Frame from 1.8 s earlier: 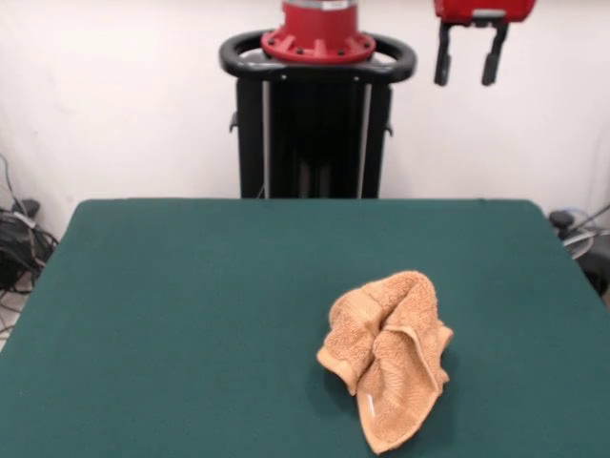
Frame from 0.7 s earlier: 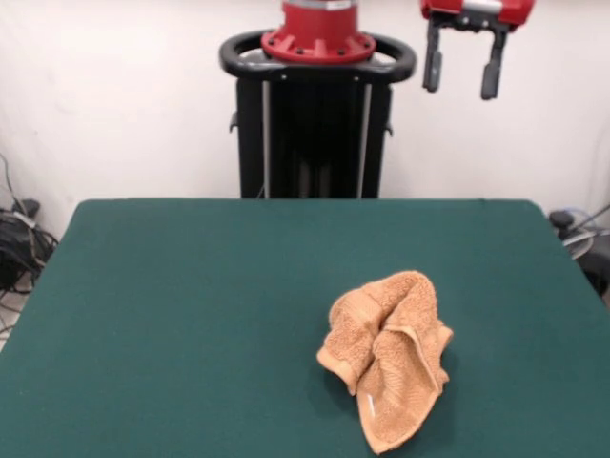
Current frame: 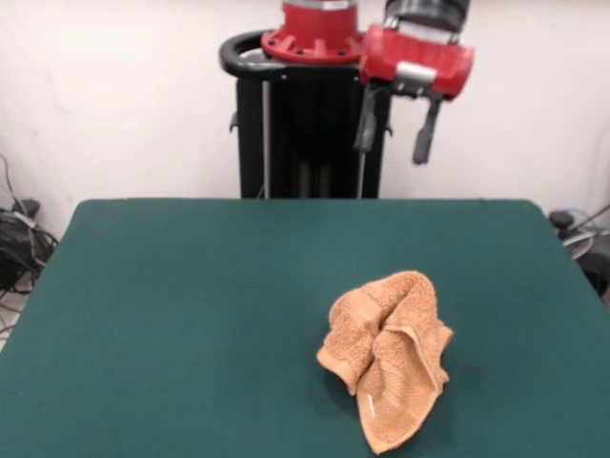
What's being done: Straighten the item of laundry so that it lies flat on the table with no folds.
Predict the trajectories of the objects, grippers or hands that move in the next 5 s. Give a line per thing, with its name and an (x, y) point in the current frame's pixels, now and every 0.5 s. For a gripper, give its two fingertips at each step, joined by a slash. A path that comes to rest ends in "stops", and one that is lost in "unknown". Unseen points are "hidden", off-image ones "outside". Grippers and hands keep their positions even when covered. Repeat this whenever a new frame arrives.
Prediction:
orange towel: (388, 355) (388, 355) (388, 355) (388, 355) (388, 355) (390, 356) (393, 358) (394, 360) (395, 360) (401, 358) (401, 340)
gripper: (415, 158)/(376, 149) (386, 213)/(350, 205) (406, 241)/(370, 235) (406, 276)/(370, 270) (414, 301)/(377, 296) (420, 312)/(383, 308) (433, 323)/(397, 320) (436, 326)/(400, 323) (420, 325)/(420, 325) (431, 325)/(431, 325) (427, 281)/(427, 281)

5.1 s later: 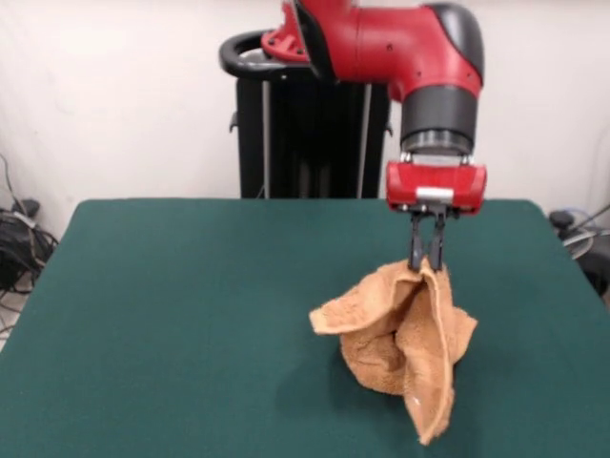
orange towel: (401, 336) (413, 323) (416, 304) (415, 275) (419, 239) (430, 211) (440, 189) (451, 176) (458, 180) (470, 176) (474, 166)
gripper: (428, 274)/(428, 274) (438, 235)/(438, 235) (439, 205)/(439, 205) (428, 171)/(428, 171) (435, 130)/(435, 130) (457, 110)/(457, 110) (457, 80)/(457, 80) (480, 72)/(480, 72) (491, 61)/(491, 61) (501, 43)/(501, 43) (519, 24)/(519, 24)

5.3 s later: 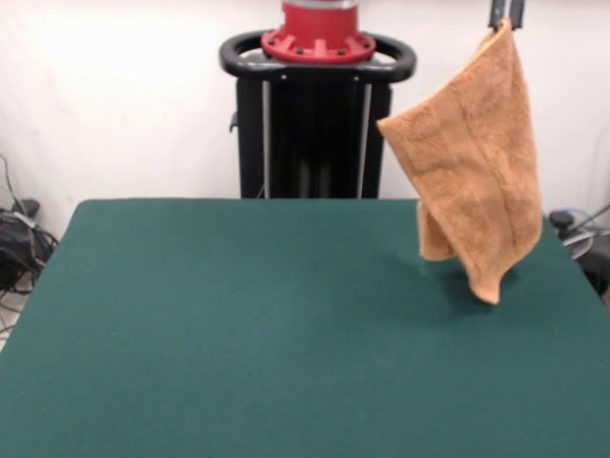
orange towel: (473, 162) (428, 179) (374, 201) (342, 232) (327, 259) (321, 270) (317, 275) (308, 275) (292, 276) (227, 273) (199, 271)
gripper: (508, 22)/(508, 22) (456, 39)/(456, 39) (387, 69)/(387, 69) (338, 112)/(338, 112) (328, 157)/(328, 157) (317, 188)/(317, 188) (303, 210)/(303, 210) (269, 213)/(269, 213) (226, 205)/(226, 205) (159, 183)/(159, 183) (133, 179)/(133, 179)

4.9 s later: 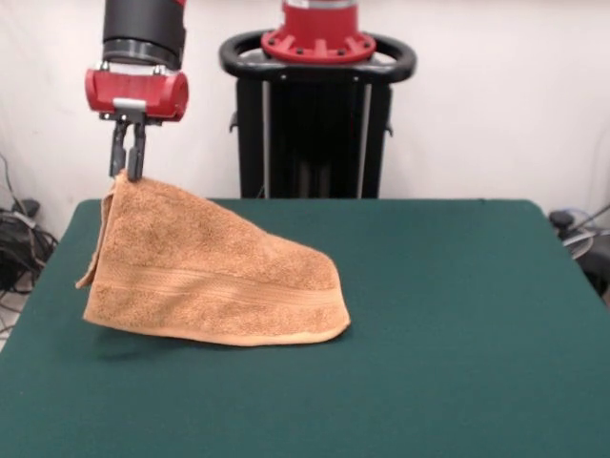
orange towel: (198, 270) (201, 276) (202, 281) stops
gripper: (134, 179)/(134, 179) (142, 186)/(140, 186) (181, 199)/(147, 199) (214, 206)/(181, 206) (228, 204)/(195, 204) (239, 203)/(207, 203) (248, 204)/(215, 204) (272, 212)/(239, 212) (309, 228)/(276, 227) (343, 241)/(309, 240) (355, 258)/(322, 256)

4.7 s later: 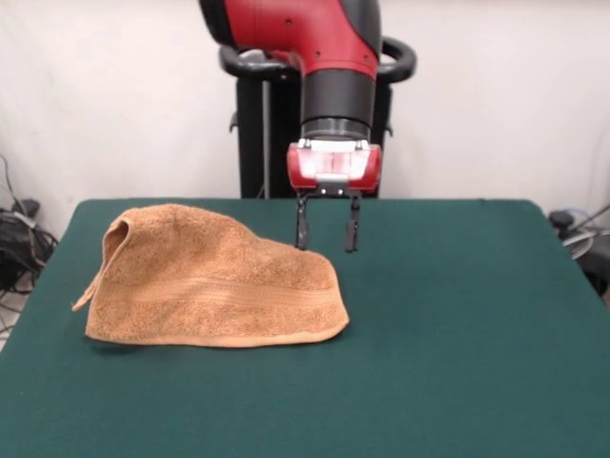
gripper: (347, 246)/(314, 245) (357, 263)/(324, 261) (353, 281)/(321, 278) (343, 299)/(310, 295) (331, 328)/(299, 321) (372, 355)/(339, 347) (398, 358)/(366, 351) (416, 338)/(383, 330) (423, 291)/(389, 282) (397, 277)/(365, 267) (378, 274)/(347, 263)

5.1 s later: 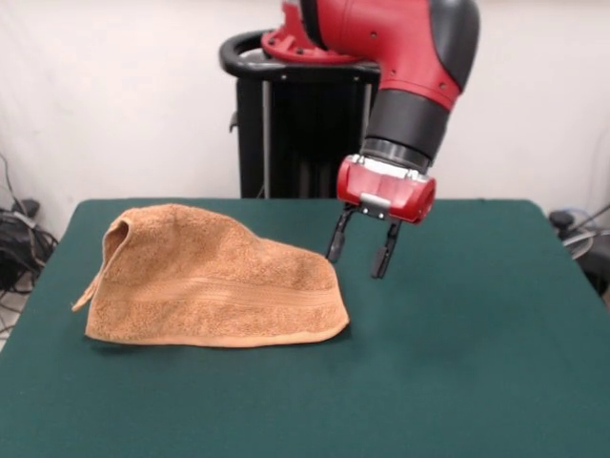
gripper: (372, 273)/(341, 262) (364, 276)/(334, 265) (359, 284)/(331, 273) (356, 294)/(328, 282) (355, 311)/(327, 299) (350, 334)/(321, 322) (341, 359)/(312, 346) (350, 360)/(320, 347) (362, 346)/(331, 333) (352, 330)/(323, 316) (340, 317)/(313, 304)

